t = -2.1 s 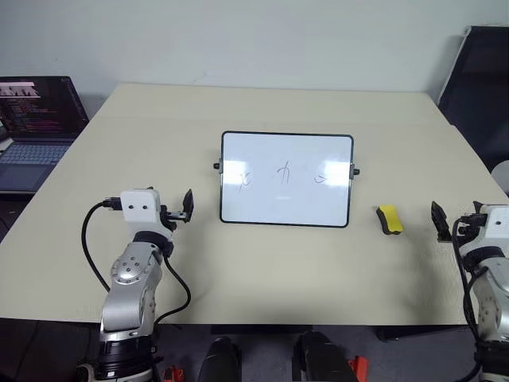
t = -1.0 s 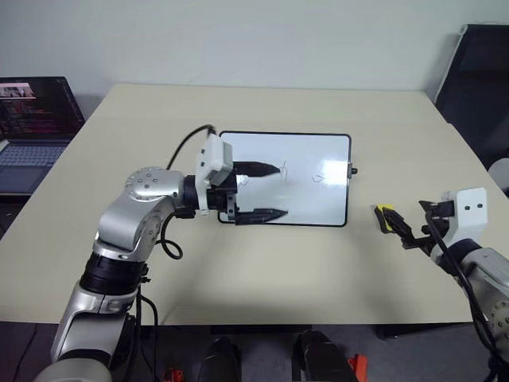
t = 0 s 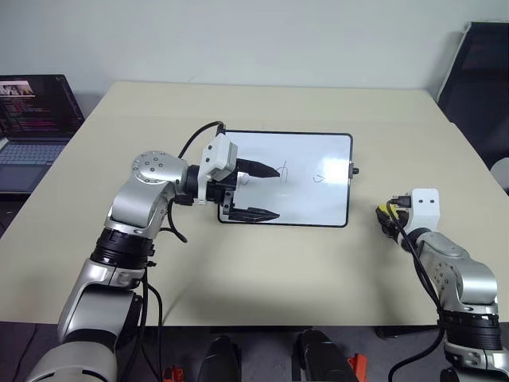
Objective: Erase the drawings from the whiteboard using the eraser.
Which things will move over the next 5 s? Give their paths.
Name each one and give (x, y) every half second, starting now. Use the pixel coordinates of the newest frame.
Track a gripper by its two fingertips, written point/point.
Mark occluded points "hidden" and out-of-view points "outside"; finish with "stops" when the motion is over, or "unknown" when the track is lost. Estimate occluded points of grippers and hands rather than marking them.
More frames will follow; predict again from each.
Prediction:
yellow and black eraser: (389, 217) (382, 206) (346, 182) (328, 173) (331, 181) (330, 191) (334, 190) (334, 202) (299, 191) (296, 178) (285, 174)
left gripper: (281, 175)/(280, 216) (260, 184)/(265, 221) (248, 191)/(256, 224) (252, 189)/(261, 223) (260, 185)/(269, 220) (264, 183)/(273, 218) (254, 189)/(264, 221) (226, 185)/(242, 213) (226, 175)/(246, 202) (228, 176)/(248, 202) (226, 184)/(246, 209)
right gripper: (377, 210)/(398, 208) (368, 200)/(390, 197) (333, 179)/(353, 174) (318, 173)/(335, 165) (321, 181)/(338, 173) (320, 191)/(337, 183) (322, 189)/(340, 181) (317, 201)/(334, 190) (282, 191)/(298, 179) (281, 178)/(297, 167) (275, 176)/(290, 165)

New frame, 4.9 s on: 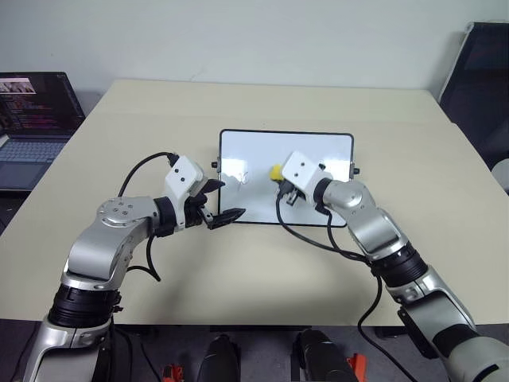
yellow and black eraser: (282, 177) (296, 161) (290, 174) (285, 187) (297, 183) (309, 190) (292, 191) (264, 182) (251, 166) (247, 180) (243, 191)
left gripper: (226, 184)/(246, 209) (227, 184)/(247, 210) (227, 186)/(247, 212) (228, 188)/(248, 214) (215, 187)/(235, 212) (197, 186)/(218, 209) (187, 189)/(209, 212) (183, 194)/(206, 216) (185, 196)/(208, 219) (187, 199)/(209, 222) (188, 202)/(211, 225)
right gripper: (272, 179)/(287, 168) (286, 163)/(301, 152) (282, 177)/(295, 165) (277, 190)/(289, 177) (283, 184)/(298, 172) (288, 189)/(306, 179) (272, 190)/(289, 179) (247, 183)/(262, 170) (241, 169)/(254, 157) (239, 185)/(249, 170) (235, 197)/(244, 181)

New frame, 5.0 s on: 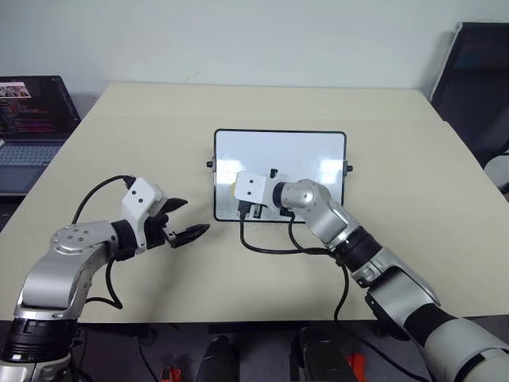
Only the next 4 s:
yellow and black eraser: (243, 191) (236, 186) (247, 177) (283, 177) (307, 178) (346, 193) (386, 209) (394, 213) (394, 213)
left gripper: (188, 202)/(211, 225) (189, 202)/(212, 226) (190, 202)/(212, 226) (193, 201)/(215, 225) (216, 177)/(237, 205) (256, 185)/(268, 219) (296, 194)/(300, 234) (249, 195)/(266, 223) (172, 191)/(208, 201)
right gripper: (235, 197)/(244, 181) (228, 192)/(238, 177) (239, 183)/(248, 168) (274, 181)/(285, 168) (289, 177)/(306, 168) (331, 189)/(349, 183) (372, 201)/(392, 198) (373, 213)/(405, 210) (363, 228)/(400, 224)

